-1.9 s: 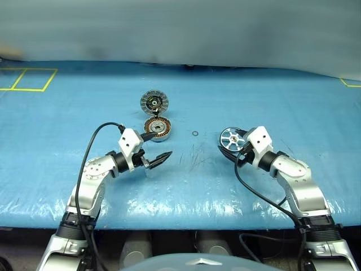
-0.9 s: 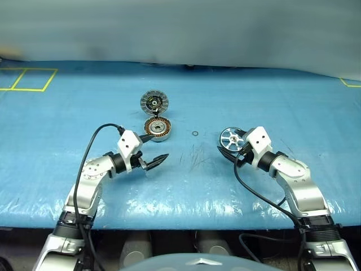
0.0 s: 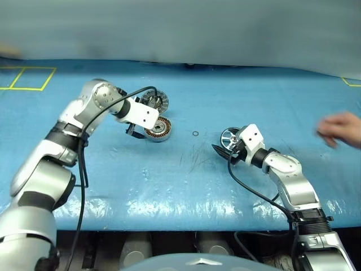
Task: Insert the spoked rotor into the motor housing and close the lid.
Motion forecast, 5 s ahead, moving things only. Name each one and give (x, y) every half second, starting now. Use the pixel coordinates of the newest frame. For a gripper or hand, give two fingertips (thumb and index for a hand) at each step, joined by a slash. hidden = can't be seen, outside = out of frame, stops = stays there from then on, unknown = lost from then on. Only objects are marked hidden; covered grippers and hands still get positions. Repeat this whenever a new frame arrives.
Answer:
motor housing with copper windings: (158, 129) (167, 127) (177, 125) (183, 124) stops
round motor lid: (155, 103) (164, 101) (173, 99) (178, 98) stops
left gripper: (148, 120)/(146, 138) (149, 120)/(147, 138) (151, 119)/(148, 139) (155, 121)/(153, 142) (167, 122)/(163, 141) (176, 120)/(169, 138) (180, 121)/(170, 139) (181, 123)/(172, 142) (180, 123)/(171, 142) (181, 122)/(172, 140) (184, 122)/(175, 140)
right gripper: (212, 145)/(228, 129) (211, 145)/(229, 131) (211, 145)/(229, 132) (211, 147)/(230, 134) (209, 151)/(228, 139) (209, 153)/(230, 141) (209, 154)/(231, 143) (208, 155)/(230, 145) (206, 154)/(227, 145) (204, 153)/(225, 143) (203, 155)/(224, 146)
human hand: (335, 147)/(317, 132) (308, 135)/(291, 123) (280, 123)/(264, 113) (323, 137)/(309, 124) outside outside outside outside outside outside outside

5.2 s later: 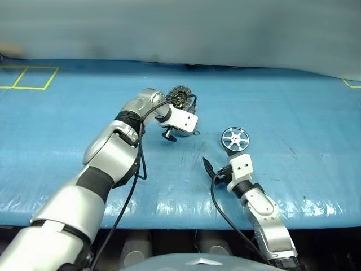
motor housing with copper windings: (183, 124) (177, 129) (170, 135) (164, 141) (160, 159) stops
round motor lid: (178, 98) (174, 103) (168, 109) (162, 115) (161, 132) (161, 130) (161, 128) (159, 128) stops
small ring washer: (196, 133) (195, 133) (194, 133) (193, 133) (193, 133) (195, 133) (194, 133) (193, 133) (193, 133) (189, 136) (183, 141)
left gripper: (185, 123)/(177, 141) (179, 127)/(170, 144) (171, 132)/(163, 148) (163, 137)/(155, 151) (159, 154)/(149, 168) (161, 152)/(150, 171) (160, 148)/(154, 166) (160, 151)/(162, 171) (150, 148)/(160, 165) (145, 146)/(157, 161) (144, 148)/(156, 163)
right gripper: (203, 157)/(225, 147) (201, 157)/(223, 147) (199, 157)/(220, 145) (197, 157)/(218, 144) (193, 158)/(213, 144) (189, 157)/(208, 144) (186, 152)/(205, 139) (187, 146)/(203, 137) (182, 139)/(195, 134) (180, 139)/(190, 133) (178, 144)/(184, 138)

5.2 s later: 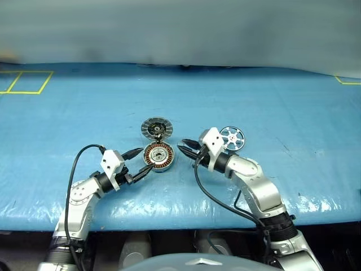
small ring washer: (180, 143) (168, 149) (160, 152) (158, 155) (159, 154) stops
right gripper: (177, 146)/(182, 141) (166, 152)/(169, 146) (157, 155)/(161, 149) (154, 158)/(160, 150) (152, 158)/(158, 146) (154, 154)/(157, 149) (154, 154)/(156, 151) (155, 154)/(156, 152) (156, 155)/(157, 152) (218, 141)/(228, 135) (236, 145)/(241, 139)

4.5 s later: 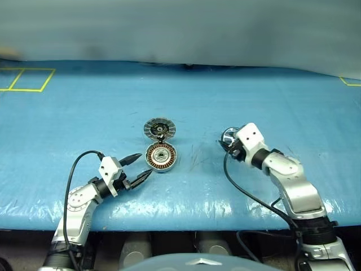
spoked rotor: (235, 140) (235, 140) (234, 140) (232, 142) (213, 149) (206, 151) (198, 153) (192, 154) (192, 154) (194, 152) (184, 156)
left gripper: (142, 154)/(153, 169) (143, 155)/(154, 169) (143, 156)/(153, 171) (143, 156)/(153, 171) (143, 158)/(154, 173) (143, 159)/(154, 173) stops
right gripper: (218, 141)/(228, 135) (236, 145)/(241, 139) (237, 148)/(240, 145) (232, 148)/(235, 145) (213, 154)/(218, 147) (207, 155)/(210, 149) (200, 156)/(203, 152) (195, 157)/(197, 154) (196, 160)/(198, 154) (198, 158)/(200, 154) (189, 162)/(191, 159)

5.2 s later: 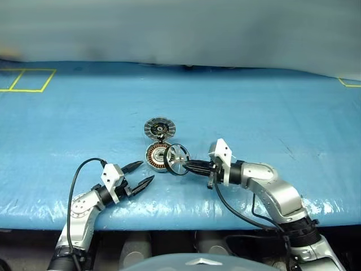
round motor lid: (160, 129) (160, 129) (160, 129) (160, 129) (160, 129) (160, 129) (159, 129) (158, 129) (157, 129) (158, 139) (158, 152)
spoked rotor: (177, 160) (165, 151) (164, 150) (163, 151) (161, 155) (160, 155) (160, 155) (159, 156) (159, 156) (159, 156) hidden
left gripper: (143, 161)/(155, 176) (144, 161)/(155, 175) (144, 161)/(155, 175) (144, 160)/(155, 174) (144, 161)/(155, 175) (144, 161)/(155, 175) (143, 161)/(154, 175) (142, 161)/(153, 175) (139, 161)/(151, 175) (137, 162)/(149, 176) (135, 163)/(148, 176)
right gripper: (183, 165)/(184, 162) (169, 158)/(171, 154) (170, 155)/(172, 151) (169, 156)/(170, 152) (168, 162)/(170, 150) (162, 155)/(164, 149) (160, 149)/(161, 147) (164, 141)/(165, 139) (171, 118)/(173, 116) (151, 135)/(153, 133) (149, 155)/(151, 152)

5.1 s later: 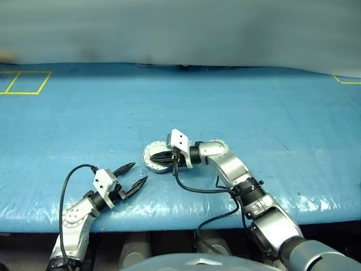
left gripper: (135, 163)/(148, 176) (136, 163)/(148, 176) (136, 163)/(148, 176) (136, 163)/(148, 177) (135, 163)/(148, 176) (135, 161)/(148, 174) (139, 158)/(147, 166) (146, 157)/(147, 159) stops
right gripper: (149, 159)/(151, 156) (151, 158)/(155, 149) (153, 162)/(160, 145) (152, 162)/(160, 145) (151, 162)/(159, 145) (150, 162)/(159, 145) (150, 162)/(159, 145) (151, 162)/(160, 145) (153, 163)/(163, 146) (160, 162)/(168, 152) (170, 158)/(173, 160)

